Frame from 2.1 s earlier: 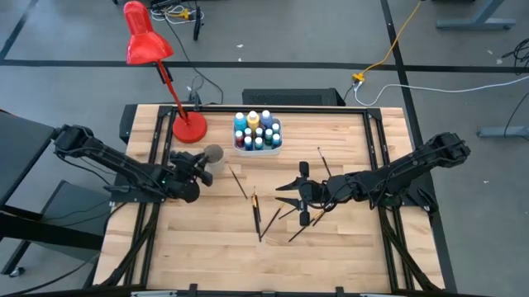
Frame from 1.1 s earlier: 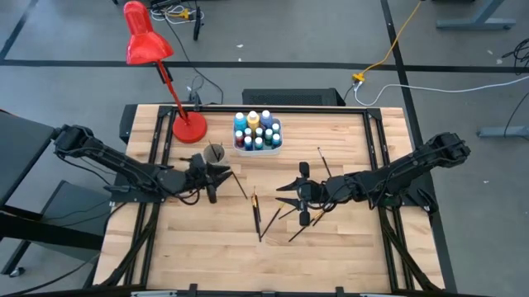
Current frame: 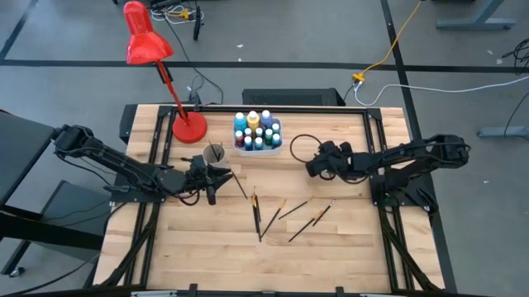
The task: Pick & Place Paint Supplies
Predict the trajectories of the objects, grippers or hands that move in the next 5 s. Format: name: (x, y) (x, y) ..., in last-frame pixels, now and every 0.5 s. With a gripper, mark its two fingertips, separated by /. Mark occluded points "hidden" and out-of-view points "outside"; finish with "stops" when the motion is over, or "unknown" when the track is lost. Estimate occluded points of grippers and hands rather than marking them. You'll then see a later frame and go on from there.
black paintbrush with silver ferrule: hidden (325, 163) (325, 163) hidden hidden hidden (345, 137) hidden (345, 138) stops
robot's right gripper: (314, 154)/(323, 150) (318, 155)/(326, 152) (320, 156)/(327, 153) (319, 155)/(324, 152) (317, 154)/(317, 154) (298, 150)/(298, 150) (303, 144)/(307, 140) (324, 139)/(333, 135) (328, 132)/(336, 128) (335, 135)/(344, 130) (339, 138)/(346, 133)

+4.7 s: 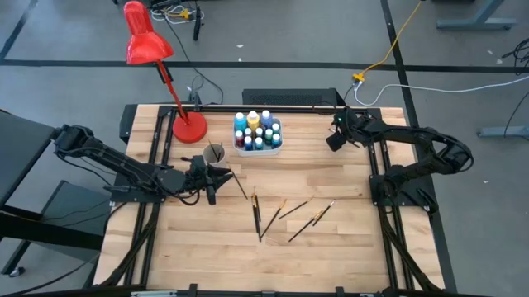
black paintbrush with silver ferrule: (345, 138) (345, 138) (345, 138) (345, 138) (345, 138) (345, 138) (345, 138) (344, 138) (341, 141) (338, 144) (336, 144)
robot's right gripper: (339, 136)/(347, 130) (340, 139)/(347, 134) (344, 144)/(350, 137) (338, 143)/(342, 139) (340, 138)/(342, 136) (329, 129)/(337, 125) (331, 134)/(338, 132) (330, 136)/(336, 134) (331, 138)/(333, 136) (328, 135)/(328, 135) (323, 129)/(325, 128)

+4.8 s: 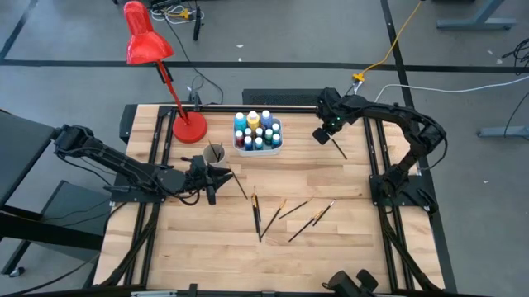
black paintbrush with silver ferrule: (336, 144) (336, 144) (336, 144) (320, 153) (299, 165) (280, 172) (263, 173) (250, 173) (249, 173) (247, 173) (236, 170)
robot's left gripper: (231, 171)/(233, 175) (231, 171)/(233, 175) (231, 171)/(233, 175) (231, 171)/(233, 175) (230, 166)/(232, 170) (231, 165)/(233, 169) (235, 172)/(236, 179) (249, 162)/(253, 176) (253, 163)/(255, 170) (252, 167)/(252, 168) (239, 163)/(240, 164)
robot's right gripper: (327, 131)/(327, 131) (324, 133)/(330, 129) (325, 135)/(325, 135) (317, 135)/(317, 135) (293, 146)/(293, 146) (268, 169)/(268, 169) (249, 165)/(249, 165) (246, 166)/(246, 166) (246, 167)/(246, 166) (247, 171)/(247, 167) (254, 181)/(255, 173)

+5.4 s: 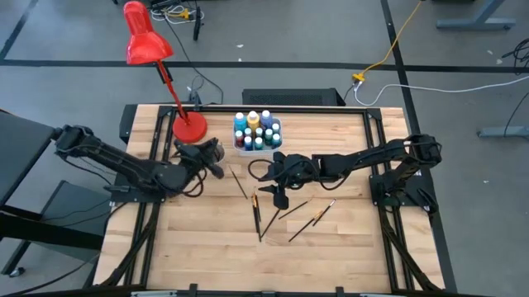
slender gold-tipped paintbrush: (296, 208) (296, 208) (296, 208) (296, 208) (296, 208) (296, 208) (294, 203) (286, 201) (264, 195) (248, 201) (250, 201)
orange-tipped black paintbrush: (274, 218) (274, 218) (274, 218) (274, 218) (274, 218) (274, 218) (265, 202) (261, 191) (265, 188) hidden (279, 181)
robot's left gripper: (216, 139)/(217, 139) (216, 138)/(219, 140) (216, 138)/(223, 141) (217, 140)/(224, 143) (220, 139)/(227, 142) (222, 139)/(229, 143) (224, 141)/(230, 145) (242, 148)/(246, 154) (250, 173)/(252, 178) (253, 176)/(253, 180) (251, 180)/(252, 186)
robot's right gripper: (259, 190)/(259, 182) (259, 191)/(259, 183) (271, 202)/(272, 194) (305, 211)/(304, 203) (313, 203)/(310, 196) (313, 201)/(310, 195) (313, 199)/(313, 199) (314, 195)/(314, 195) (277, 173)/(277, 173) (259, 177)/(259, 177) (260, 176)/(260, 176)

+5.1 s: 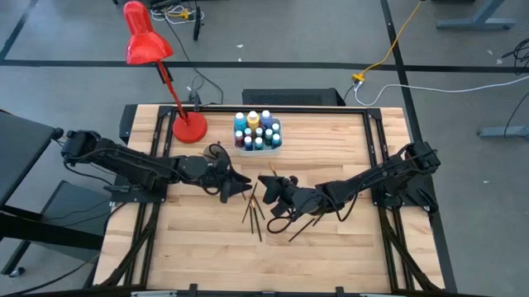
slender gold-tipped paintbrush: (250, 201) (255, 198) (256, 195) (256, 192) (253, 189) (248, 188) (249, 187) (248, 181) (241, 170) (218, 153) hidden
orange-tipped black paintbrush: (279, 181) (285, 179) (292, 178) (299, 177) (306, 177) (312, 177) (319, 177) (325, 179) (331, 180) (336, 181) (338, 182)
robot's left gripper: (251, 181)/(252, 187) (256, 185)/(257, 192) (255, 184)/(257, 190) (257, 184)/(258, 188) (257, 180)/(258, 185) (257, 180)/(258, 181) (257, 181)/(257, 182) (255, 181)/(255, 181) (250, 158)/(250, 159) (216, 136)/(217, 136) (216, 141)/(219, 142)
robot's right gripper: (259, 177)/(259, 177) (258, 174)/(258, 174) (258, 181)/(258, 181) (259, 174)/(259, 174) (258, 166)/(258, 166) (258, 166)/(258, 166) (258, 168)/(256, 168) (259, 168)/(259, 163) (256, 197)/(256, 190) (259, 199)/(259, 192) (263, 199)/(263, 193)

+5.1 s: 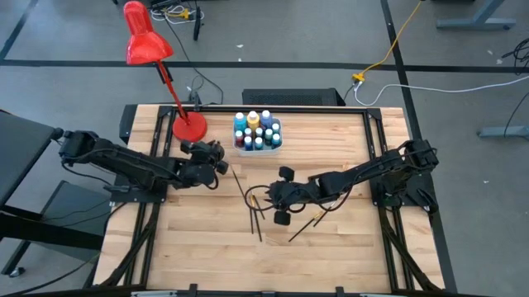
orange-tipped black paintbrush: (338, 182) (338, 182) (339, 182) (339, 181) (340, 180) (338, 178) (342, 178) (326, 178) (292, 177) (274, 180) (259, 187)
short silver-tipped paintbrush: (324, 213) (324, 213) (324, 213) (324, 213) (324, 213) (324, 213) (325, 214) (327, 217) (330, 220) (333, 223) (335, 226)
robot's left gripper: (216, 141)/(219, 143) (215, 141)/(222, 144) (227, 143)/(232, 148) (230, 155)/(235, 161) (231, 155)/(235, 161) (231, 155)/(236, 161) (231, 155)/(236, 161) (231, 155)/(236, 161) (237, 161)/(241, 168) (253, 173)/(255, 180) (259, 177)/(260, 191)
robot's right gripper: (265, 199)/(266, 193) (291, 188)/(294, 183) (325, 167)/(330, 163) (344, 164)/(350, 163) (341, 165)/(346, 165) (342, 163)/(348, 163) (342, 162)/(345, 162) (334, 160)/(334, 160) (281, 157)/(281, 157) (272, 172)/(272, 171) (250, 183)/(250, 182)

